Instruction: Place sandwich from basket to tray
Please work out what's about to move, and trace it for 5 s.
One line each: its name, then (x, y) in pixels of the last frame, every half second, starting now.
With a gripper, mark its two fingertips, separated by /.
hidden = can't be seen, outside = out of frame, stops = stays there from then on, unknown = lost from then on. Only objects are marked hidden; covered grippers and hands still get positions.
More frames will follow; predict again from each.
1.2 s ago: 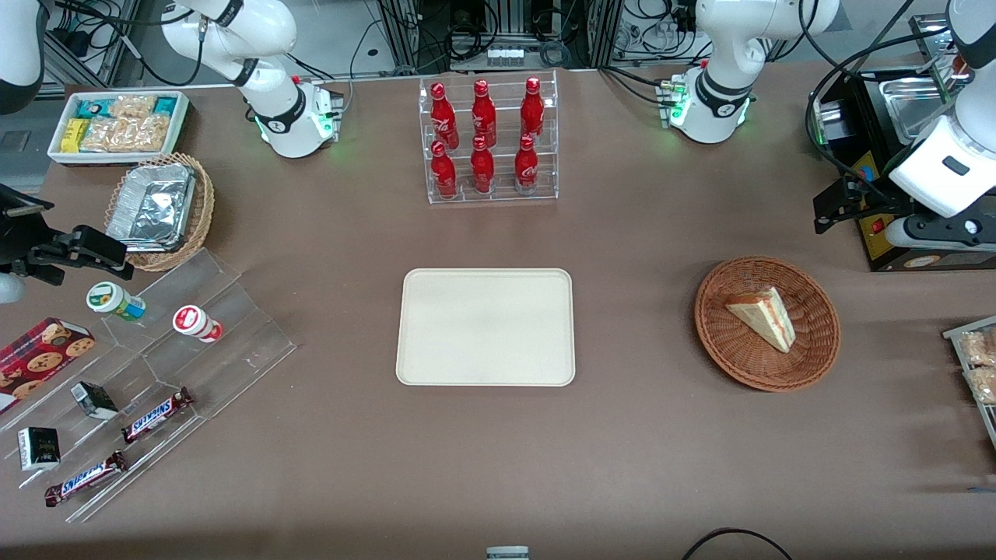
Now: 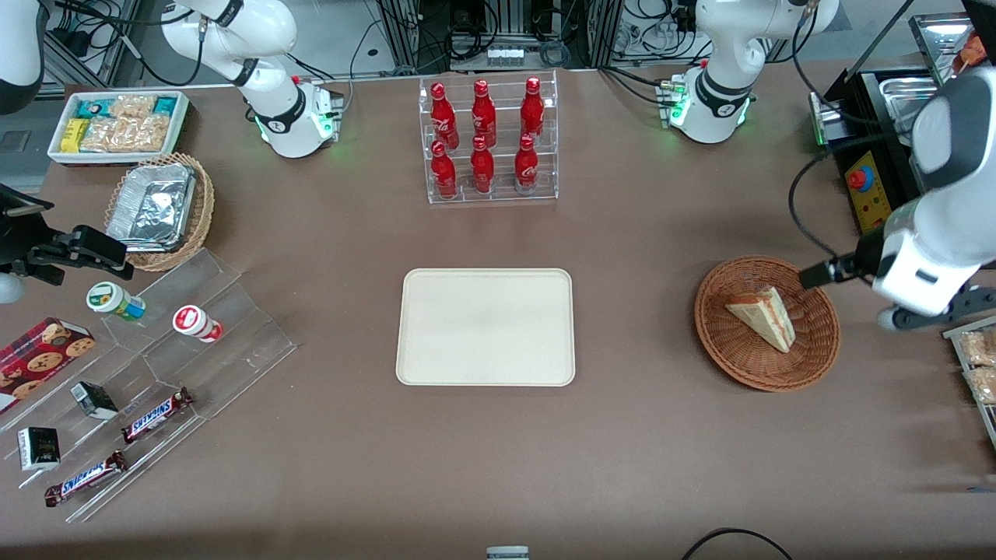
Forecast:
wrapped triangular sandwich: (764, 317) (764, 317) (764, 317) (764, 317) (764, 317) (764, 317) (759, 317) (706, 314) (613, 323) (562, 322) (549, 326)
gripper: (806, 283)/(861, 268) (793, 326)/(833, 298) (767, 331)/(797, 302) (762, 325)/(790, 296) (758, 324)/(782, 296) (754, 320)/(771, 301) (757, 314)/(766, 304) (698, 303)/(710, 295) (599, 303)/(612, 300) (559, 300)/(572, 301) (549, 314)/(560, 314)

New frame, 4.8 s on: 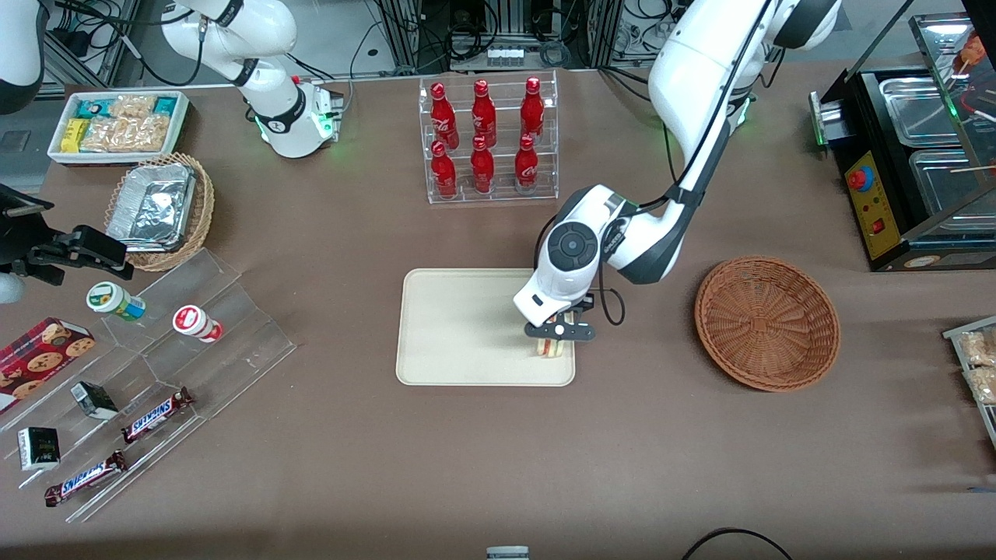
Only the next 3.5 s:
gripper: (549, 311)/(561, 312) (547, 316)/(560, 317) (542, 317)/(564, 318) (533, 314)/(576, 313) (599, 314)/(648, 306) (689, 306)/(743, 299) (777, 275)/(835, 270) (811, 265)/(871, 260)

